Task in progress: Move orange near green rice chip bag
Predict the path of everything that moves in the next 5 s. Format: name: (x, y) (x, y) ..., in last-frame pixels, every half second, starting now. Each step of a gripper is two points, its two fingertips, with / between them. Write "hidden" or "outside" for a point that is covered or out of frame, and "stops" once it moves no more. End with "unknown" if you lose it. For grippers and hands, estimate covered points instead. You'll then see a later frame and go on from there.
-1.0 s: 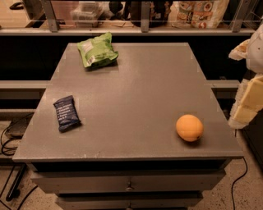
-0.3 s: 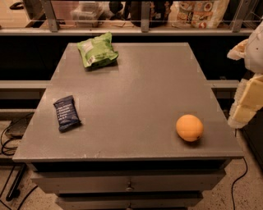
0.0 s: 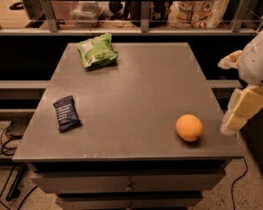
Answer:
orange: (189, 128) (189, 128) (189, 128) (189, 127) (187, 125) (180, 115) (172, 99) (167, 89) (164, 86) (156, 76) (148, 67)
robot gripper: (225, 131)/(219, 64) (212, 141)/(207, 79) (198, 149)/(194, 92) (187, 145)/(184, 104) (180, 137)/(178, 112) (173, 126)/(171, 103) (166, 110)/(164, 87) (160, 100)/(159, 78) (157, 96)/(157, 74) (148, 84)/(151, 65) (139, 73)/(145, 55)

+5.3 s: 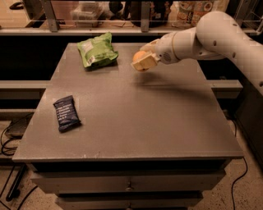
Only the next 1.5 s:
orange: (142, 61) (134, 58) (128, 56) (125, 55)
robot gripper: (133, 65)/(141, 49) (125, 61)/(133, 47) (120, 59)/(128, 45) (117, 58)/(125, 44)

